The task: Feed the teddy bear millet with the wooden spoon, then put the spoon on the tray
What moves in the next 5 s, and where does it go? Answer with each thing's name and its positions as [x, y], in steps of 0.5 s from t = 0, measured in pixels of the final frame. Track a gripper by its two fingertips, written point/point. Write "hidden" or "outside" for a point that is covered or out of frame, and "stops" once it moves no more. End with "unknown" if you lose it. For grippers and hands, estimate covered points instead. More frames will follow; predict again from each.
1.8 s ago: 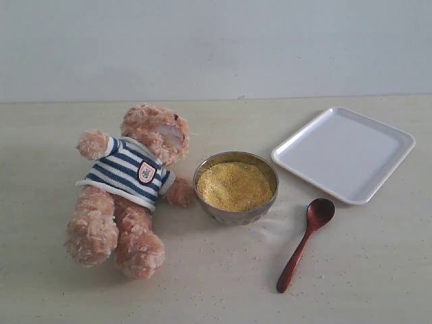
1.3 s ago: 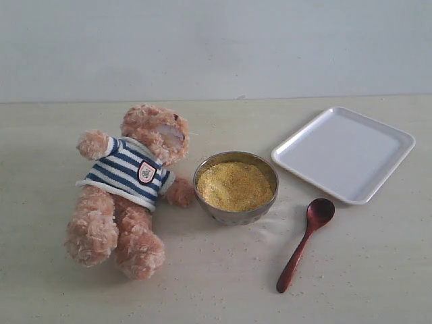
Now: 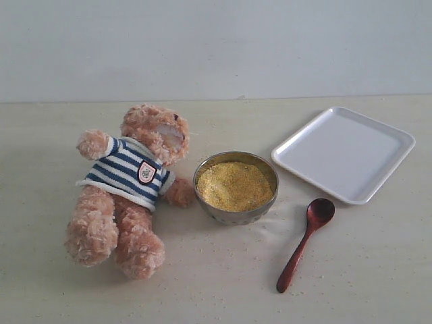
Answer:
teddy bear in striped sweater: [127, 188] [127, 188] [127, 188] [127, 188] [127, 188] [126, 183] [117, 158] [98, 171] [77, 195] [73, 201] [74, 203]
robot's left gripper: outside outside [41, 153]/[79, 151] [80, 168]/[116, 172] [92, 167]/[126, 169] [109, 183]/[136, 186] [118, 163]/[129, 163] [53, 171]/[58, 169] [63, 227]/[69, 228] [61, 220]/[67, 221] [61, 220]/[67, 221]

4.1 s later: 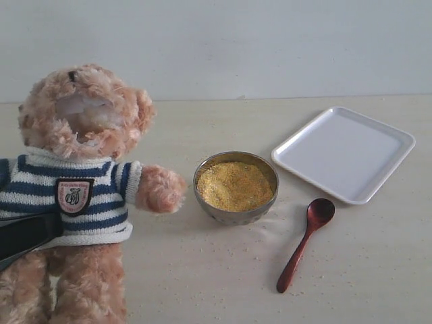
teddy bear in striped sweater: [73, 200] [73, 201] [74, 203] [74, 205] [76, 209] [77, 210] [77, 209] [77, 209] [77, 210] [78, 211] [79, 213]
robot's left gripper: [61, 220]/[68, 221] [61, 220]/[67, 221] [61, 220]/[67, 221] [62, 224]/[68, 225] [64, 231]/[70, 233] [64, 231]/[70, 233] [63, 230]/[70, 232] [63, 230]/[70, 232] [64, 230]/[70, 233] [65, 235]/[71, 238] [65, 235]/[71, 238]
robot's right gripper: outside outside outside [385, 250]/[394, 249] [370, 255]/[380, 253] [342, 278]/[351, 275] [295, 271]/[335, 265] [281, 270]/[330, 266] [275, 260]/[323, 260] [279, 268]/[327, 273] [277, 262]/[322, 270]

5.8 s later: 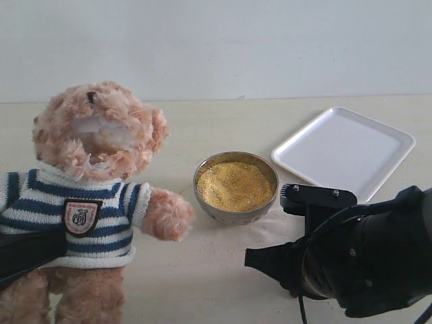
dark red wooden spoon: [308, 245] [301, 213] [293, 175] [287, 163] [280, 169] [276, 176] [273, 182] [269, 187] [267, 188] [263, 177] [262, 170]
robot's right gripper: [289, 281]/[314, 285] [326, 260]/[339, 256] [316, 171]/[323, 157] [316, 181]/[318, 167] [314, 174]/[314, 161] [311, 181]/[309, 169] [297, 190]/[297, 177] [290, 205]/[292, 192] [285, 209]/[290, 198] [290, 197]/[296, 186] [284, 195]/[291, 184]

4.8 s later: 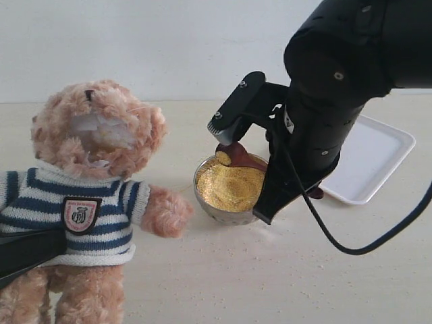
teddy bear in striped sweater: [79, 213] [79, 213] [79, 213] [79, 213] [79, 213] [72, 197] [75, 212] [82, 236] [79, 239] [78, 240] [81, 235]
dark red wooden spoon: [263, 168] [259, 172] [263, 161] [272, 159] [270, 165] [269, 142] [229, 161] [216, 163] [194, 163] [157, 155] [160, 155]
robot's left gripper: [64, 234]/[71, 238] [65, 235]/[71, 238] [65, 235]/[71, 238] [65, 235]/[71, 237] [65, 235]/[71, 237] [60, 217]/[66, 216] [65, 235]/[70, 232] [71, 269]/[77, 266] [65, 271]/[73, 269] [64, 271]/[72, 268] [69, 269]/[76, 265]
robot's right gripper: [288, 190]/[295, 179] [284, 200]/[291, 189] [284, 186]/[293, 179] [291, 182]/[301, 176] [292, 187]/[301, 182] [298, 169]/[307, 162] [264, 191]/[273, 182] [252, 194]/[261, 185] [234, 196]/[243, 187] [200, 193]/[210, 182] [203, 193]/[213, 181]

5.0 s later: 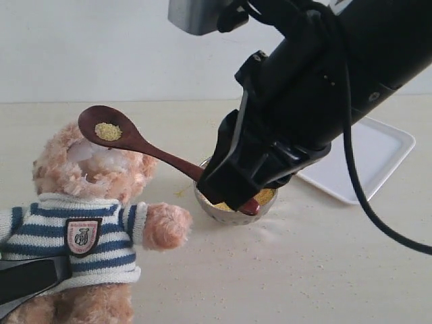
teddy bear in striped sweater: [81, 235] [81, 234] [81, 234] [77, 227] [77, 227] [77, 226] [75, 223] [74, 219] stops
dark red wooden spoon: [160, 155] [162, 158] [150, 190] [157, 169] [145, 178] hidden hidden hidden [196, 76] [253, 65] [292, 100]
robot's left gripper: [69, 269]/[76, 265] [69, 269]/[76, 264] [69, 269]/[75, 264] [67, 260]/[73, 255] [67, 260]/[73, 254] [67, 260]/[73, 254] [65, 255]/[71, 250] [64, 251]/[71, 247] stops
robot's right gripper: [203, 193]/[213, 181] [206, 196]/[215, 182] [187, 219]/[195, 205] [200, 194]/[205, 179] [181, 196]/[184, 179] [191, 164]/[191, 147] [201, 152]/[200, 136] [202, 151]/[202, 134] [230, 116]/[240, 98] [283, 117]/[298, 103] [323, 145]/[336, 134]

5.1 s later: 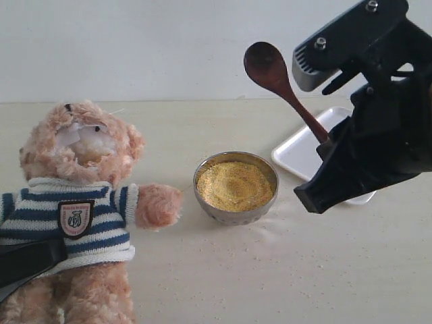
dark red wooden spoon: [297, 105] [290, 112] [292, 133] [310, 150] [319, 155] [291, 162] [283, 172] hidden [277, 176] [271, 180] [269, 186]
robot's right gripper: [324, 153]/[337, 143] [321, 145]/[332, 136] [306, 198]/[316, 188] [350, 189]/[359, 179] [356, 175]/[361, 161] [324, 172]/[325, 159] [319, 171]/[318, 158] [311, 175]/[309, 163] [307, 190]/[307, 178] [297, 201]/[299, 189] [295, 202]/[300, 191]

